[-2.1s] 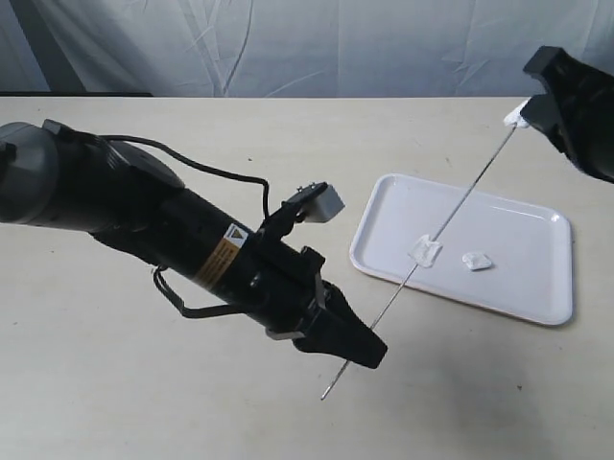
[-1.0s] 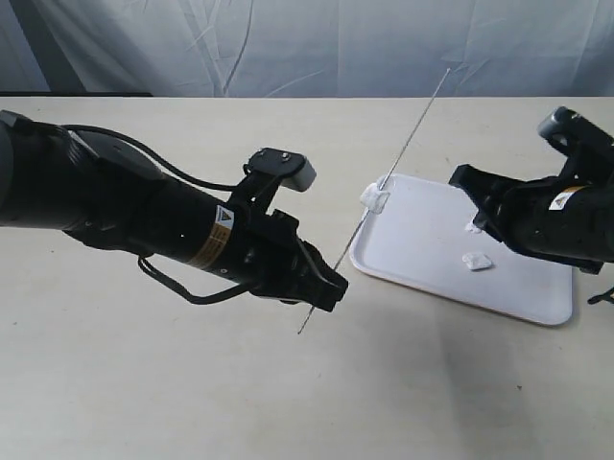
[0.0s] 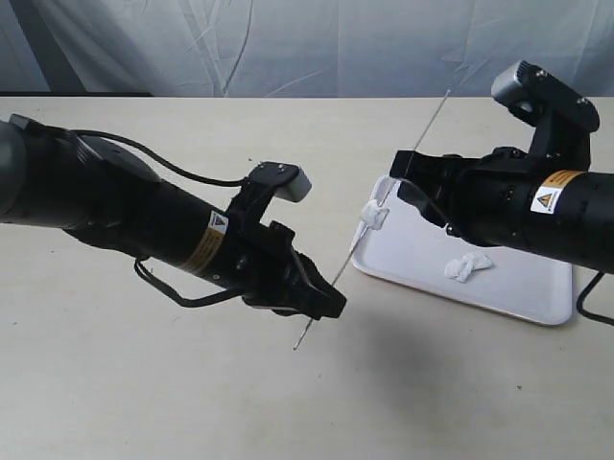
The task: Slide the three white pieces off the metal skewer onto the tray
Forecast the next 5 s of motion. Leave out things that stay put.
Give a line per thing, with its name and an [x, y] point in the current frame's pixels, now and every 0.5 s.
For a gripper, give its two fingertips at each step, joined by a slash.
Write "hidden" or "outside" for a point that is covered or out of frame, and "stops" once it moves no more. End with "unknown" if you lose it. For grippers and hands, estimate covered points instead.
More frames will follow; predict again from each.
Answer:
metal skewer: [372, 220] [390, 198] [408, 183] [421, 195] [419, 191] [414, 186] [410, 207] [400, 240] [392, 214] [398, 161] [410, 182]
soft white piece: [374, 215] [392, 190] [410, 175] [422, 188] [420, 184] [416, 180] [438, 153] [507, 131] [544, 169] [518, 234] [521, 246]
robot's left gripper: [343, 309]/[344, 310] [379, 279]/[379, 279] [383, 284]/[383, 284] [400, 305]/[401, 306] [400, 300]/[400, 300] [401, 299]/[402, 300] [400, 307]/[400, 307] [371, 351]/[371, 352] [363, 299]/[364, 299] [380, 242]/[381, 242] [404, 229]/[404, 229]
robot's right gripper: [399, 187]/[424, 197] [406, 174]/[442, 190] [403, 167]/[439, 184] [408, 167]/[434, 181] [409, 174]/[432, 186] [419, 175]/[422, 177] [419, 153]/[422, 155] [533, 103]/[535, 105] [545, 161]/[547, 162] [517, 234]/[519, 236] [508, 240]/[521, 248]

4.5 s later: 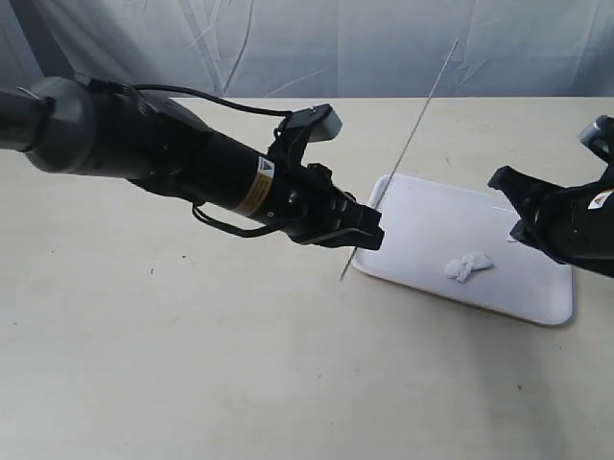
metal skewer: [398, 161] [410, 182] [422, 204] [435, 225] [473, 267] stops
soft white piece: [518, 234] [521, 246] [523, 259] [526, 271] stops
robot's left gripper: [380, 242]/[381, 242] [404, 229]/[404, 229] [413, 265]/[413, 265] [414, 274]/[419, 274] [360, 210]/[365, 208] [210, 89]/[212, 89] outside [34, 276]/[39, 296] [43, 294]/[47, 315] outside outside
robot's right gripper: [517, 234]/[519, 236] [508, 240]/[521, 248] [514, 192]/[526, 200] [517, 166]/[530, 174] [526, 153]/[539, 161] [596, 109]/[596, 109] outside outside outside outside outside

